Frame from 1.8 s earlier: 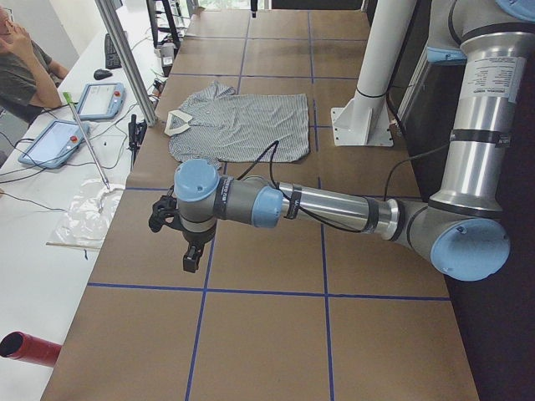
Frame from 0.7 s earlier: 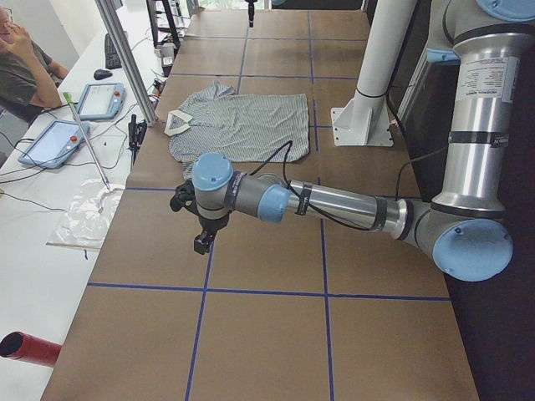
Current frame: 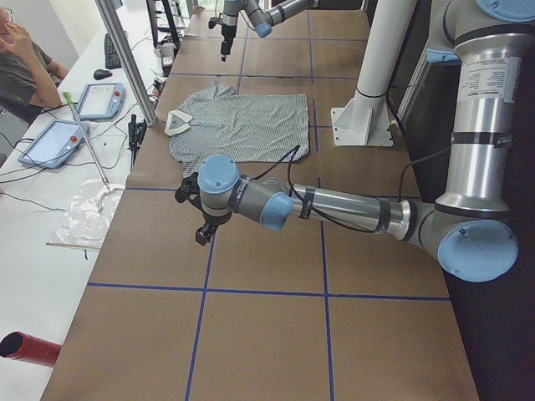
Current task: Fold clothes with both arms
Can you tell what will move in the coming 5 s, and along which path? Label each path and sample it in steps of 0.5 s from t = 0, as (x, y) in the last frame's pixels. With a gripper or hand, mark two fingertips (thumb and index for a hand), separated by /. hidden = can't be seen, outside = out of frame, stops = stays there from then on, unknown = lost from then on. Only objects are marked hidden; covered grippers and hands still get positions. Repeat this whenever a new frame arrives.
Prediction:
person's hand: (2, 42)/(8, 23) (2, 42)/(8, 23) (2, 42)/(7, 23) (2, 42)/(7, 23) (2, 42)/(7, 23) (2, 41)/(7, 23) (2, 41)/(7, 23) (2, 41)/(7, 24) (2, 41)/(8, 24) (3, 40)/(10, 24) (13, 36)/(20, 27)
robot's left gripper: (207, 239)/(226, 217) (210, 237)/(229, 214) (210, 236)/(229, 213) (211, 237)/(229, 214) (211, 237)/(230, 215) (211, 236)/(230, 214) (211, 236)/(230, 214) (215, 230)/(233, 207) (200, 205)/(212, 182) (182, 186)/(189, 166) (180, 185)/(185, 171)
robot's right gripper: (226, 64)/(230, 58) (214, 76)/(220, 72) (217, 84)/(222, 79) (215, 88)/(220, 83) (216, 87)/(216, 86) (215, 92)/(216, 92) (209, 107)/(210, 107) (205, 108)/(208, 104) (214, 97)/(220, 90) (219, 86)/(225, 81) (228, 79)/(233, 75)

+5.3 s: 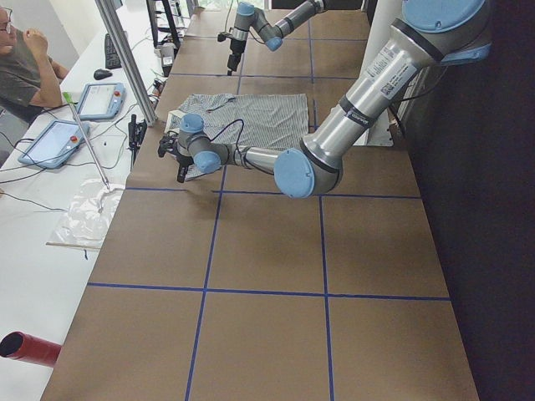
person's hand: (24, 37)/(28, 30) (17, 36)/(19, 29) (11, 35)/(12, 28) (11, 36)/(12, 28) (10, 37)/(11, 28) (7, 38)/(11, 28) (5, 40)/(10, 29) (5, 40)/(10, 29) (6, 39)/(10, 27) stops
robot's left gripper: (182, 183)/(186, 171) (184, 184)/(188, 174) (186, 182)/(188, 176) (190, 161)/(190, 161) (201, 146)/(201, 146) (197, 142)/(197, 142) (195, 139)/(195, 139) (199, 134)/(201, 125) (216, 140)/(219, 128) (220, 142)/(223, 129) (223, 144)/(226, 131)
robot's right gripper: (231, 79)/(236, 75) (231, 79)/(235, 75) (230, 78)/(235, 75) (230, 78)/(235, 75) (230, 79)/(235, 75) (230, 79)/(235, 76) (231, 79)/(235, 76) (238, 83)/(243, 80) (264, 95)/(271, 92) (286, 104)/(293, 98) (295, 100)/(303, 93)

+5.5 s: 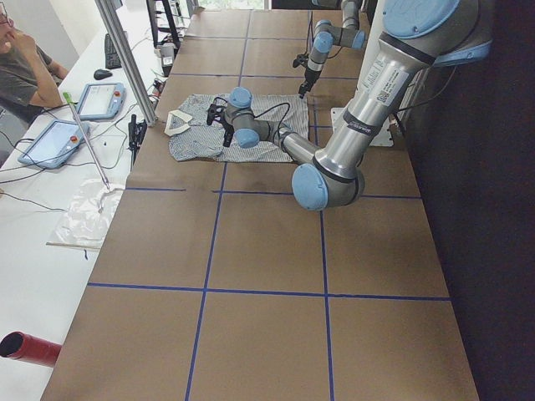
robot's left gripper: (226, 145)/(229, 132) (227, 146)/(230, 133) (227, 146)/(230, 133) (236, 138)/(238, 124) (279, 146)/(278, 132) (296, 159)/(294, 146) (300, 162)/(298, 150) (302, 158)/(301, 154) (309, 144)/(309, 144) (319, 127)/(319, 127) (269, 126)/(269, 126)
robot's right gripper: (302, 100)/(309, 93) (303, 102)/(309, 95) (304, 101)/(307, 98) (305, 98)/(305, 97) (305, 96)/(305, 96) (305, 96)/(305, 96) (305, 96)/(305, 96) (305, 96)/(305, 96) (311, 90)/(311, 90) (308, 77)/(308, 77) (272, 75)/(272, 75)

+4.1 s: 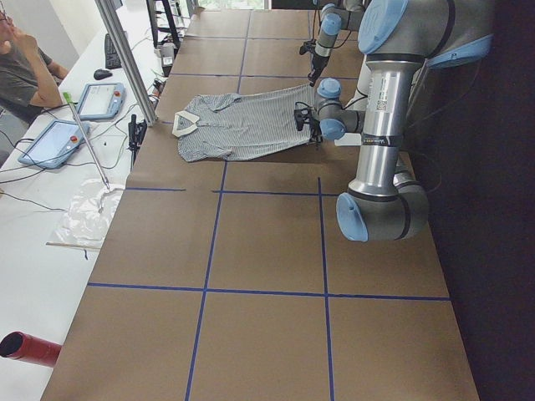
striped polo shirt: (244, 124) (238, 126) (233, 128) (229, 130) stops
person's hand: (8, 37)/(8, 23) (8, 37)/(8, 23) (8, 37)/(8, 23) (7, 37)/(8, 24) (7, 38)/(9, 25) (6, 40)/(9, 26) (6, 40)/(9, 26) (6, 40)/(10, 26) (22, 40)/(26, 28) (66, 39)/(70, 33) (64, 39)/(69, 33)
robot's left gripper: (315, 138)/(315, 138) (310, 124)/(310, 124) (254, 132)/(254, 131) (214, 147)/(214, 147) (204, 154)/(204, 154) (203, 153)/(203, 153) (202, 154)/(203, 149) (206, 150)/(208, 139) stops
robot's right gripper: (314, 86)/(314, 86) (299, 76)/(299, 76) (261, 78)/(261, 78) (230, 90)/(230, 90) (217, 91)/(218, 91) (213, 95)/(214, 95) (210, 96)/(214, 94) (226, 93)/(235, 88) (245, 99)/(254, 95) (250, 102)/(258, 97) (254, 103)/(259, 100)

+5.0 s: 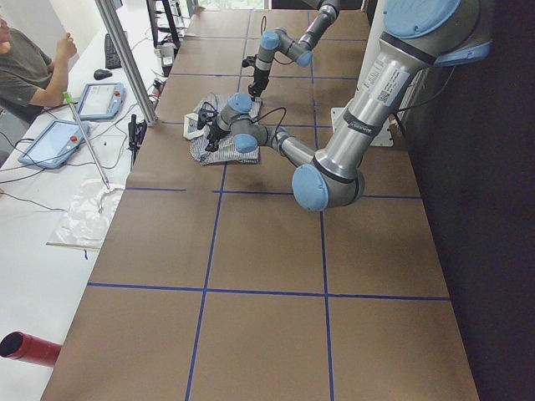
striped polo shirt: (225, 130) (247, 122) (269, 113) (284, 108) (284, 109) (284, 109) (284, 109) (281, 112) (274, 118) (257, 128) (245, 135)
person's hand: (64, 39)/(69, 33) (43, 40)/(47, 32) (22, 40)/(25, 30) (8, 40)/(11, 29) stops
robot's left gripper: (207, 151)/(209, 140) (207, 149)/(209, 139) (213, 138)/(215, 127) (240, 131)/(241, 117) (278, 144)/(275, 130) (289, 146)/(287, 135) (290, 148)/(288, 140) (288, 145)/(287, 143) (264, 148)/(264, 148) (207, 147)/(207, 147) (186, 145)/(186, 142)
robot's right gripper: (254, 103)/(259, 101) (268, 98)/(269, 98) (313, 89)/(313, 88) (328, 83)/(330, 80) (292, 69)/(301, 65) (282, 67)/(292, 64) (282, 68)/(291, 65) (282, 68)/(291, 65) (281, 68)/(290, 65) (280, 68)/(289, 65) (275, 72)/(284, 70)

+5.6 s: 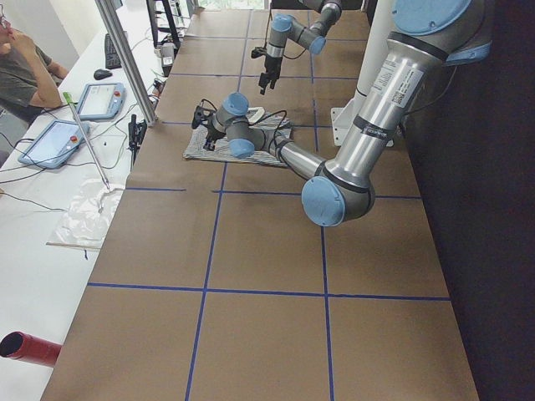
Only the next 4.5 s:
robot's right gripper: (264, 99)/(273, 93) (273, 121)/(276, 110) (282, 129)/(281, 116) (283, 131)/(281, 117) (286, 114)/(283, 100) (282, 109)/(279, 95) (273, 126)/(271, 112) (275, 130)/(272, 116) (275, 128)/(272, 114) (276, 109)/(273, 95)

